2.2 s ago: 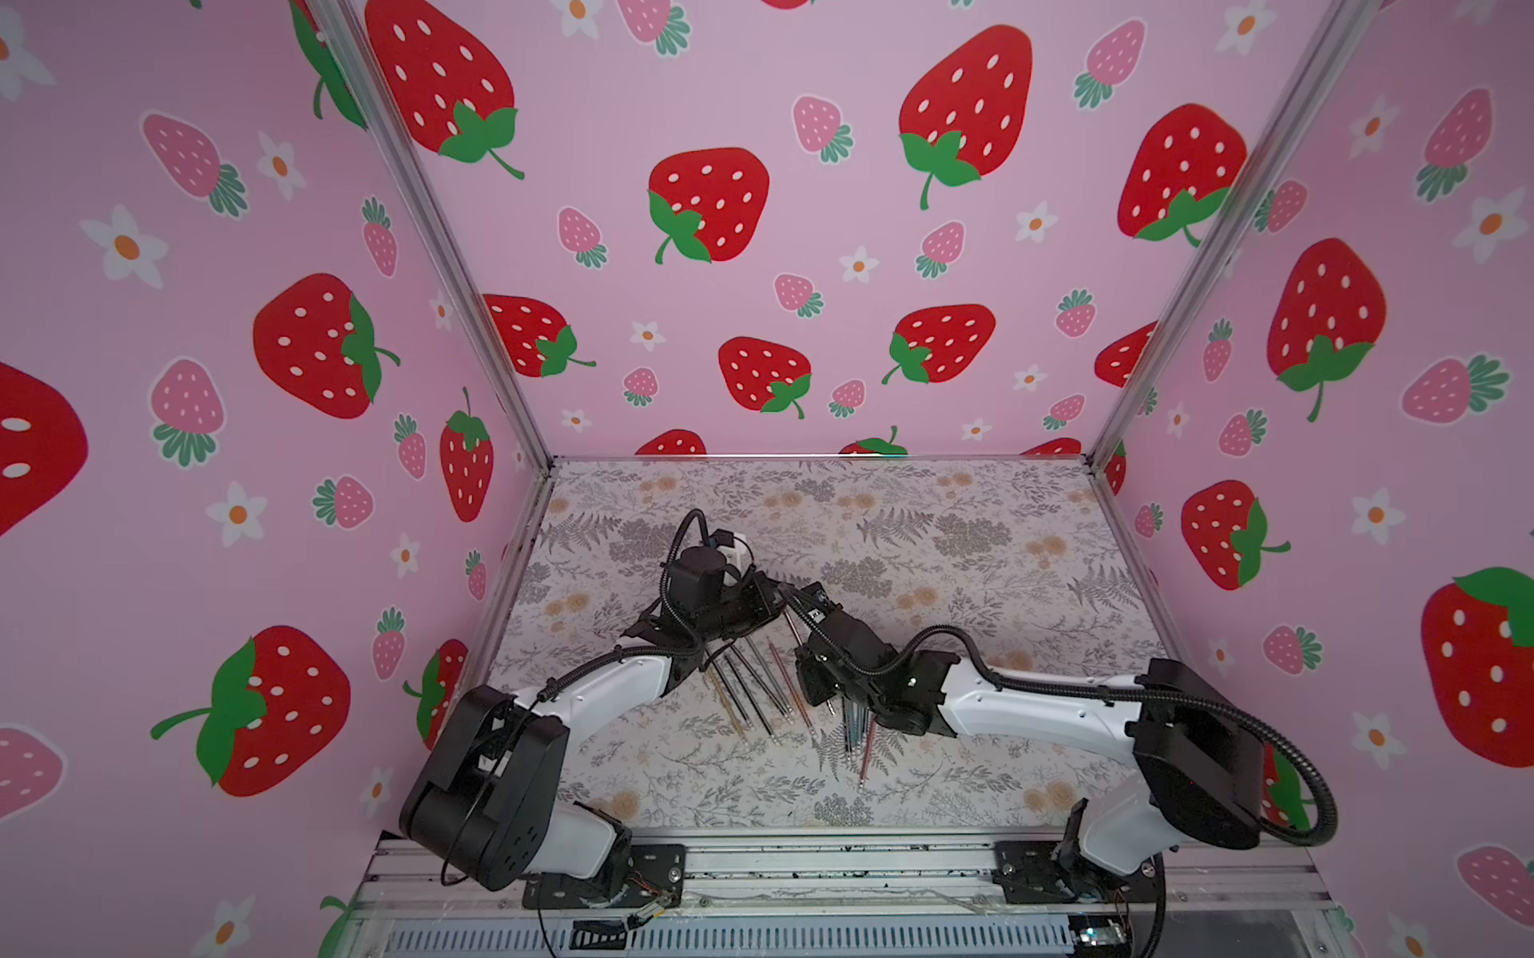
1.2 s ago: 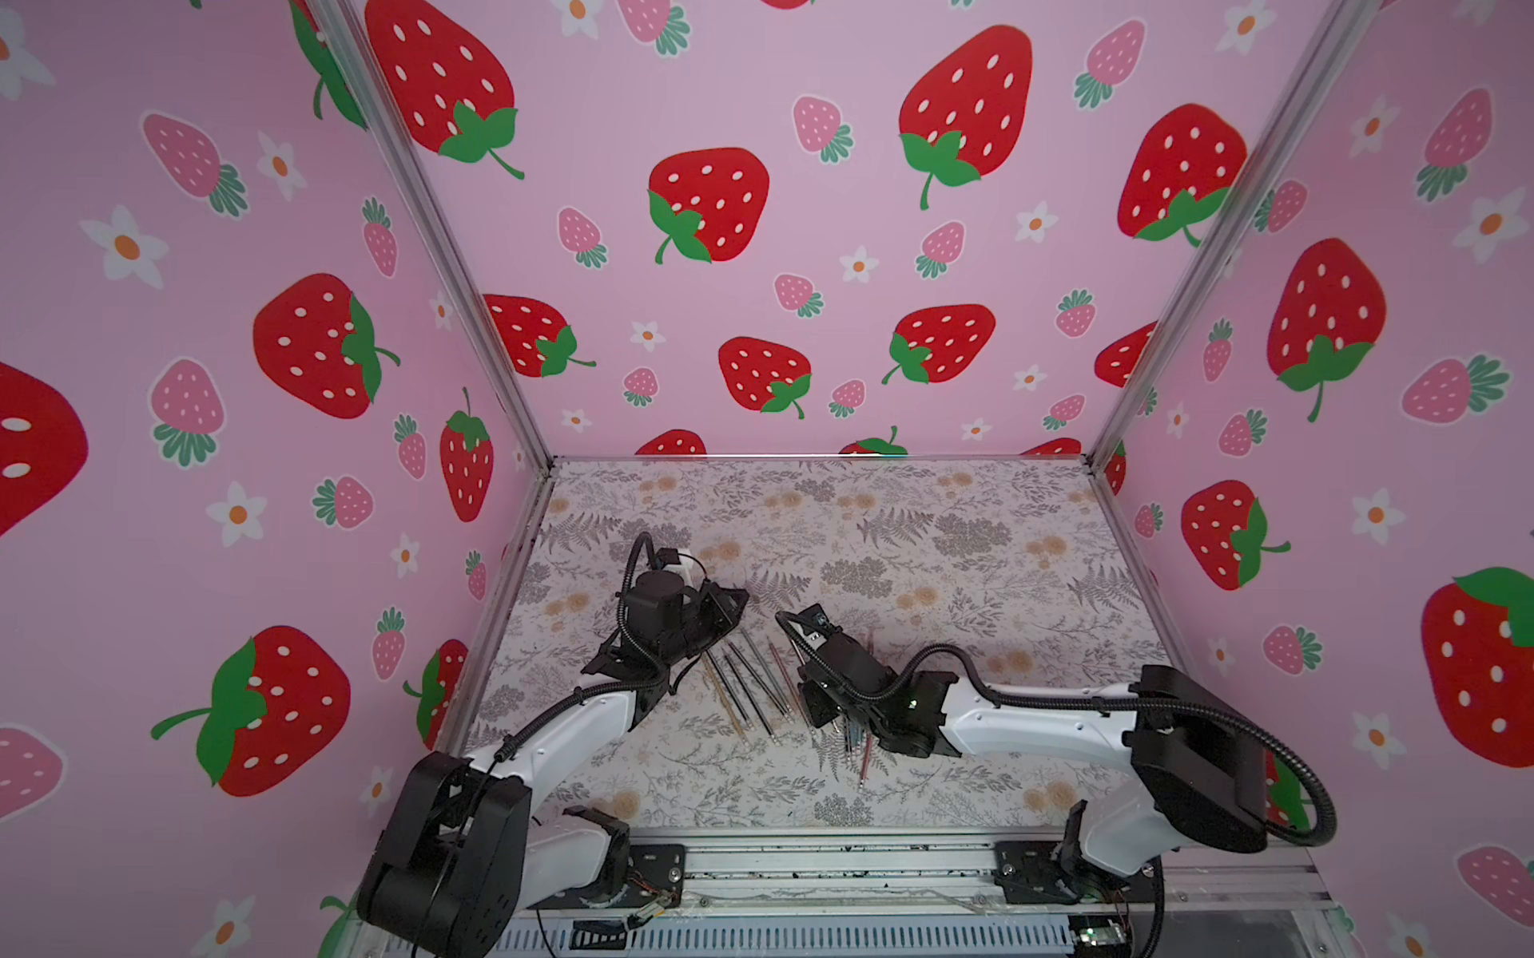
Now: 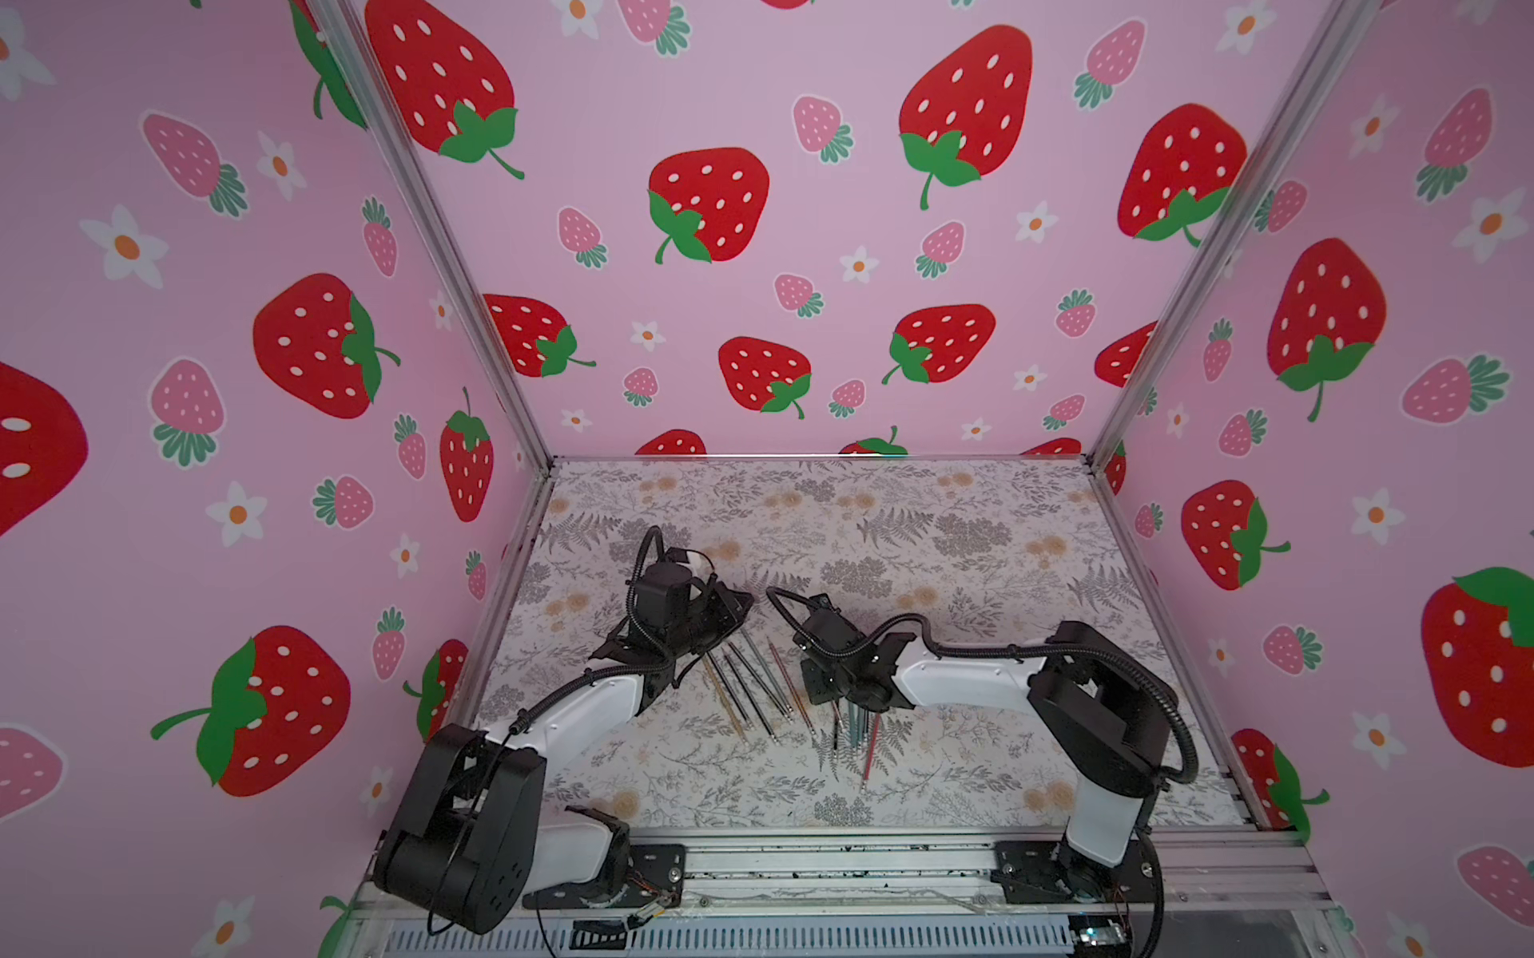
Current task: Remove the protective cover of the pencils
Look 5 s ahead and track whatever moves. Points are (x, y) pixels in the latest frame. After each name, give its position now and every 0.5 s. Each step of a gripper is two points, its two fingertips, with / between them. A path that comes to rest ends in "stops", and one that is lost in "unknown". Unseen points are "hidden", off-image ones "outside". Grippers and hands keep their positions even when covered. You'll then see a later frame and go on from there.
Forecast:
clear pencil cap: (753, 601) (757, 599) (765, 601) (779, 603) (788, 604) stops
robot's left gripper: (748, 601)/(752, 598) (752, 598)/(756, 595) (762, 598)/(766, 595) (778, 597)/(782, 594) (791, 599)/(795, 597) (790, 600)/(794, 597) (780, 597)/(785, 595) (776, 599)/(782, 596) stops

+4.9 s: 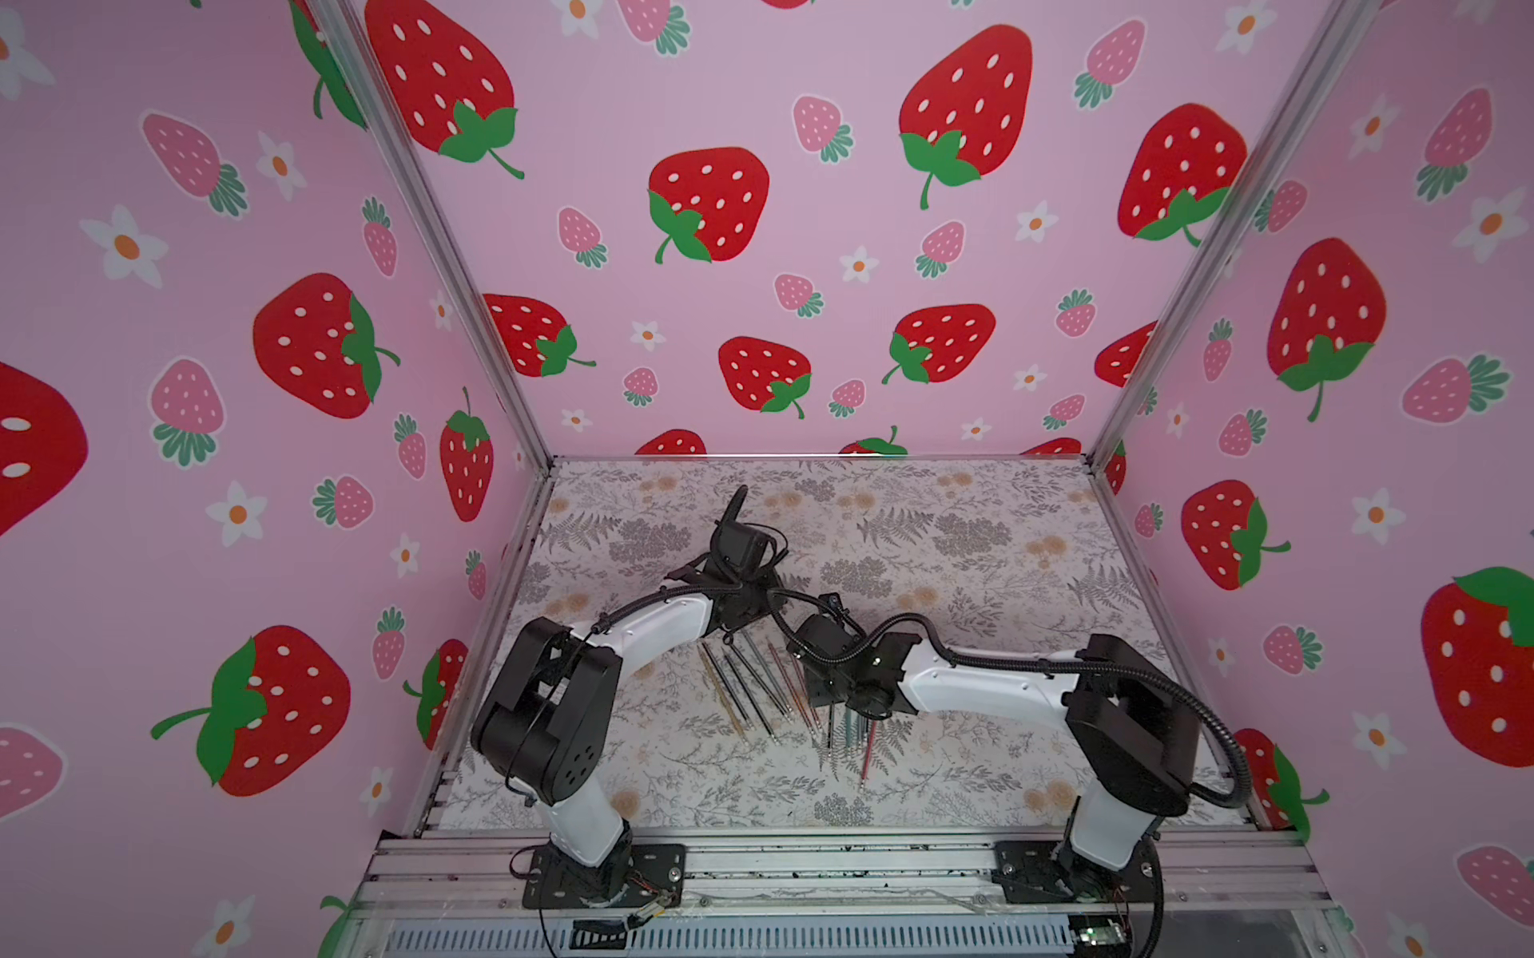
robot's left gripper: (768, 600)/(780, 595) (738, 607)/(752, 600) (697, 634)/(719, 625) (688, 666)/(717, 661) (703, 666)/(728, 658) (724, 670)/(746, 659) (744, 668)/(765, 657) (771, 663)/(793, 654) (787, 648)/(810, 639) (801, 644)/(818, 638) (793, 633)/(813, 626)

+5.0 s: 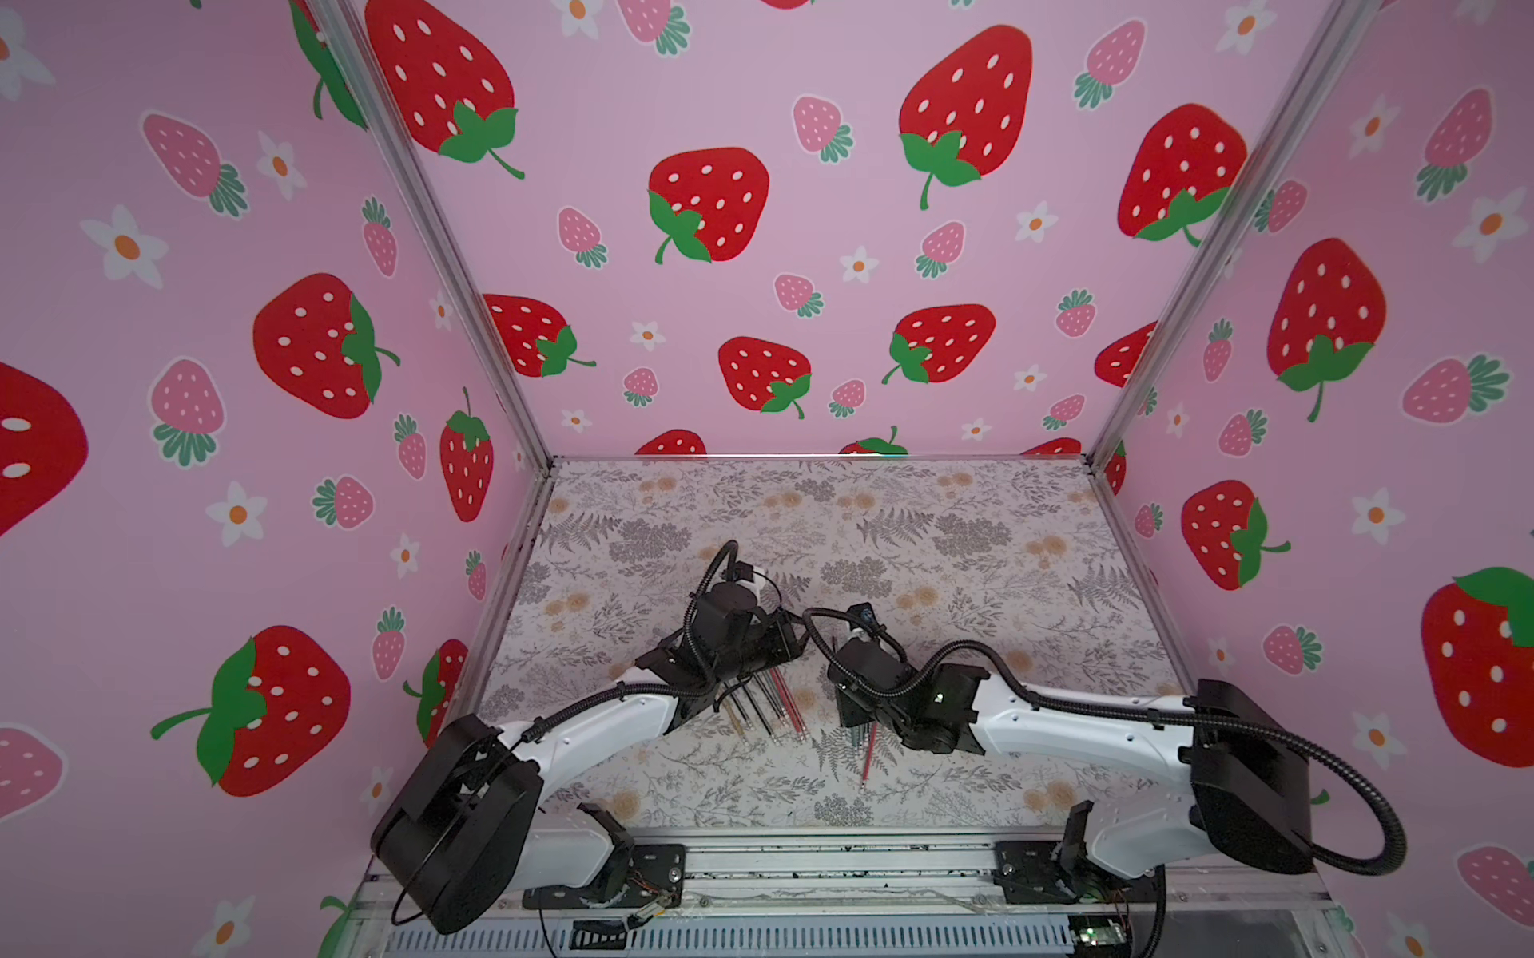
dark brown pencil: (839, 690) (813, 692) (810, 691) (806, 689) (803, 688) (799, 688) (806, 682) (817, 673) stops
robot's left gripper: (793, 633)/(813, 626) (762, 623)/(784, 615) (746, 628)/(768, 619) (737, 632)/(759, 622) (727, 635)/(748, 624) (717, 635)/(739, 623) (711, 626)/(732, 611) (730, 631)/(751, 617) (773, 630)/(795, 618) (788, 621)/(803, 613) (795, 615)/(800, 613)
robot's right gripper: (842, 681)/(855, 678) (826, 680)/(842, 677) (821, 688)/(837, 684) (804, 686)/(826, 680) (800, 687)/(815, 682) (808, 685)/(812, 684) (818, 687)/(820, 686) (823, 667)/(825, 667) (822, 671)/(824, 670) stops

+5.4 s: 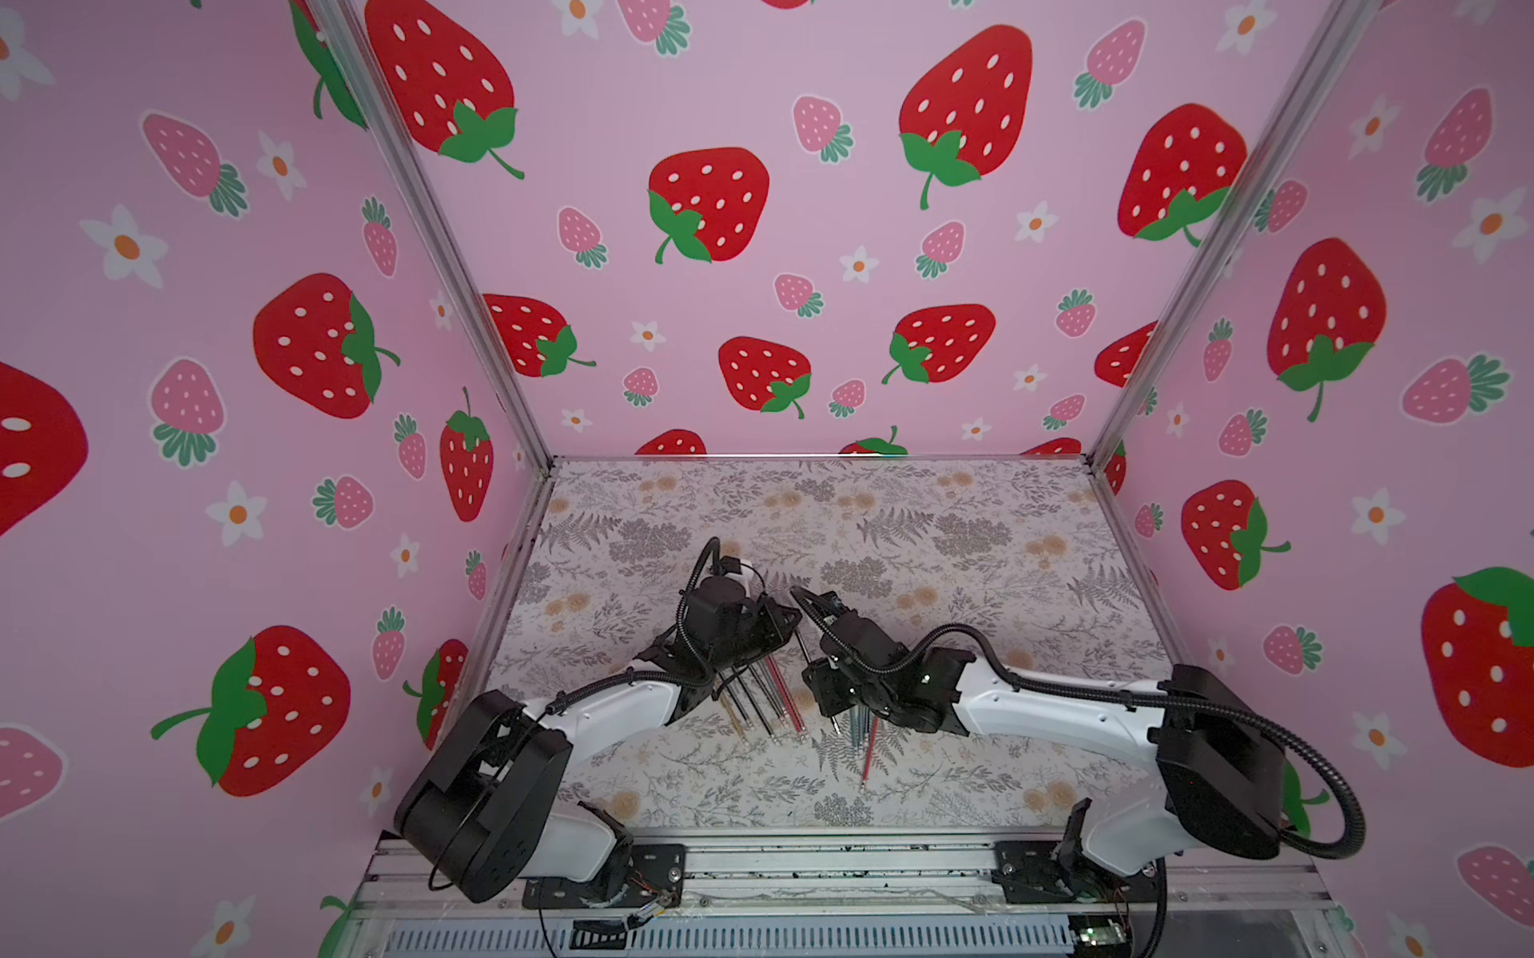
dark brown pencil: (810, 668) (810, 668) (812, 670) (820, 671) (827, 669) (824, 673) (822, 702) (815, 702) stops
robot's left gripper: (796, 617)/(800, 614) (796, 617)/(800, 615) (797, 617)/(800, 615) (799, 618)/(803, 616) (808, 609)/(812, 606) (799, 612)/(803, 609) (744, 580)/(749, 577) (744, 581)/(748, 578) (769, 583)/(774, 580) (770, 595)/(774, 593) (767, 597)/(772, 595)
robot's right gripper: (804, 676)/(820, 669) (807, 676)/(810, 675) (808, 679)/(811, 678) (813, 682)/(816, 680) (823, 671)/(826, 669) (816, 673)/(819, 672) (820, 702)/(823, 701) (826, 704)/(829, 702) (811, 696)/(815, 695) (803, 699)/(814, 695) (800, 690)/(818, 683)

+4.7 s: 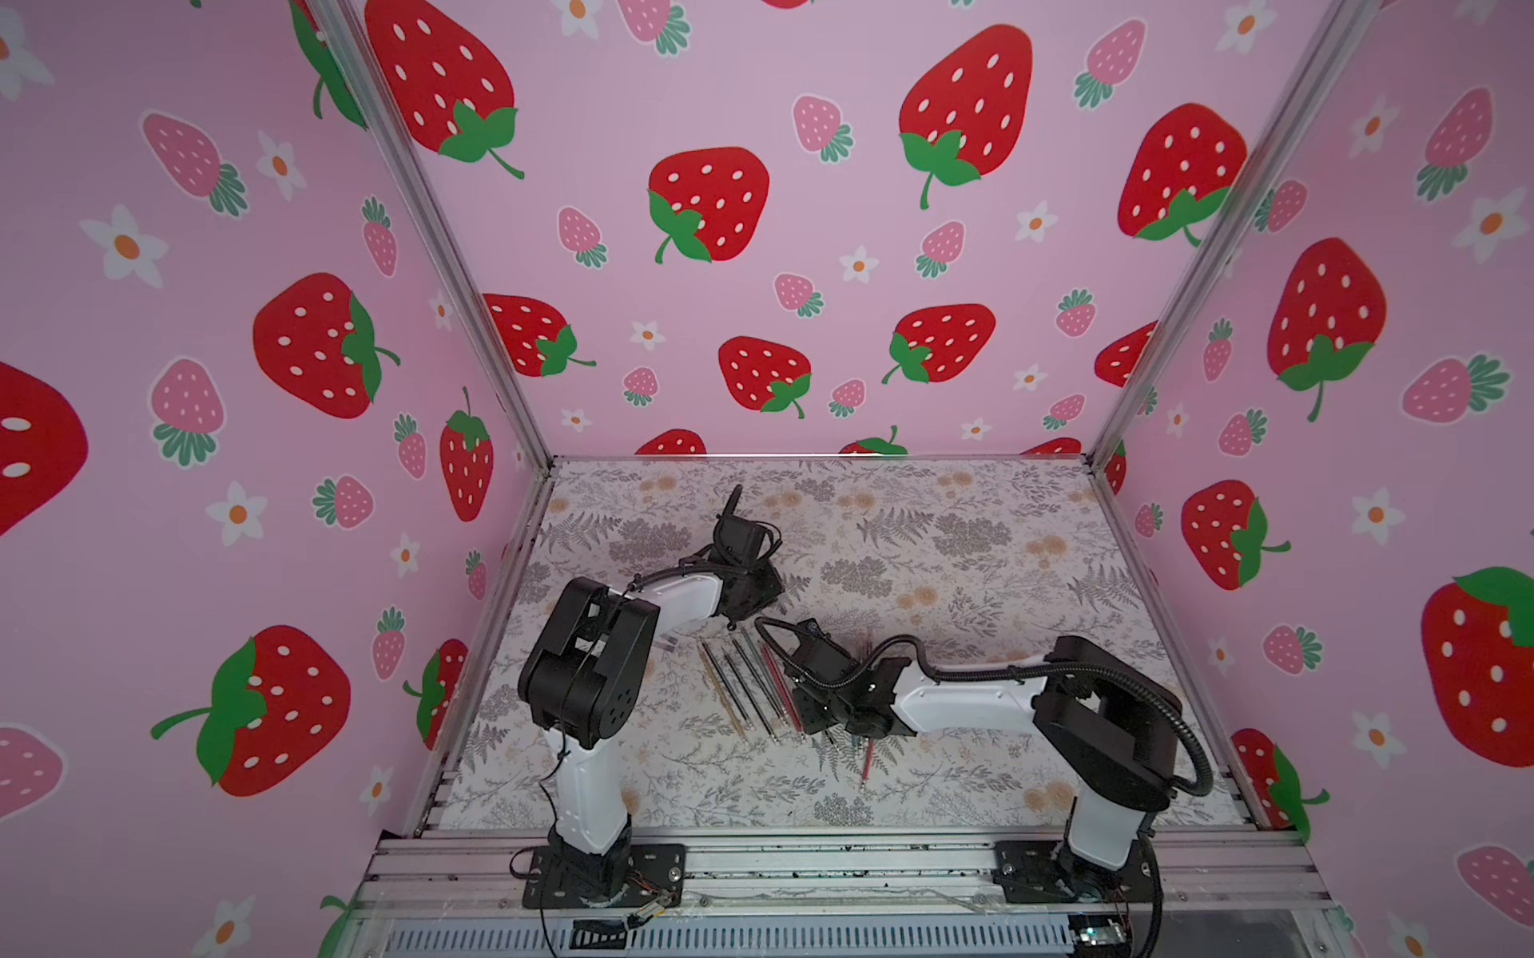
robot's left gripper: (770, 595)/(774, 592) (766, 599)/(772, 595) (765, 589)/(776, 583) (757, 595)/(768, 588) (753, 595)/(764, 588) (734, 602)/(745, 594) (707, 604)/(723, 592) (701, 610)/(719, 596) (717, 613)/(734, 601) (766, 616)/(782, 607) (809, 624)/(825, 617)
robot's right gripper: (802, 700)/(815, 695) (808, 675)/(828, 669) (848, 690)/(871, 684) (851, 695)/(867, 691) (843, 696)/(856, 693) (840, 697)/(853, 694) (838, 694)/(851, 691) (836, 690)/(840, 689) (838, 689)/(841, 689) (842, 672)/(844, 671) (841, 669)/(844, 668)

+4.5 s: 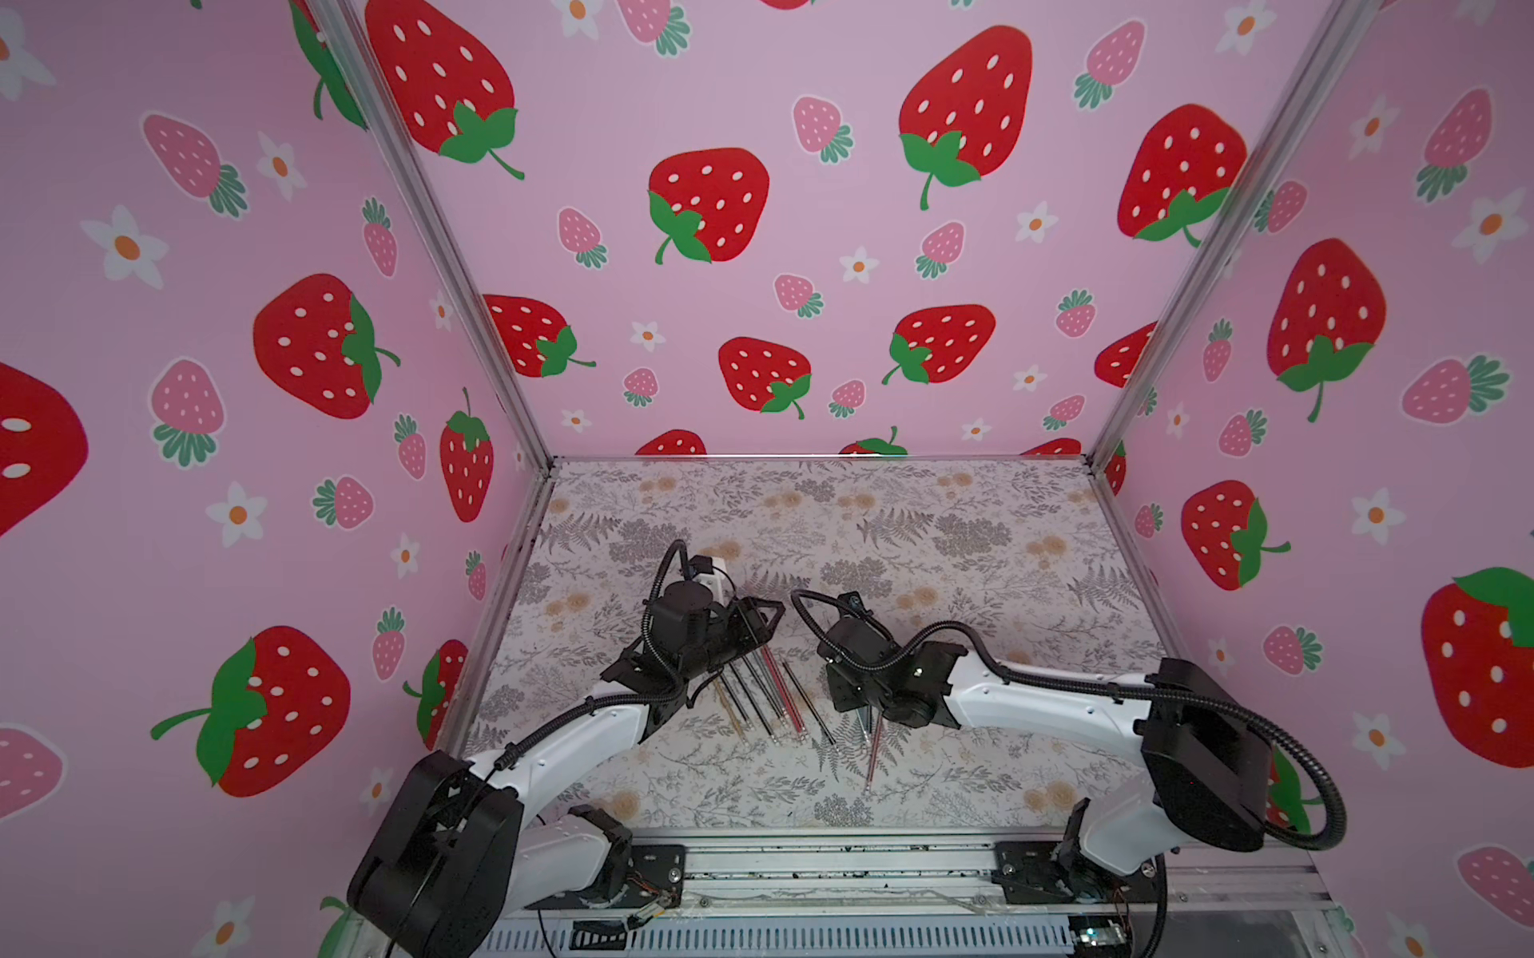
teal pencil: (841, 678) (839, 676) (836, 674) (833, 673) (828, 675) (823, 694) (824, 697) (831, 697) (822, 699) stops
robot's left gripper: (766, 616)/(782, 607) (809, 624)/(825, 617) (820, 622)/(833, 616) (826, 618)/(831, 616) (820, 619)/(824, 617) (797, 610)/(801, 608) stops
robot's right gripper: (842, 672)/(844, 671) (841, 669)/(844, 668) (834, 670)/(836, 669) (831, 669)/(834, 668) (826, 673)/(829, 672) (820, 688)/(823, 687) (828, 686)/(831, 685) (846, 690)/(849, 689) (828, 691)/(830, 690) stops

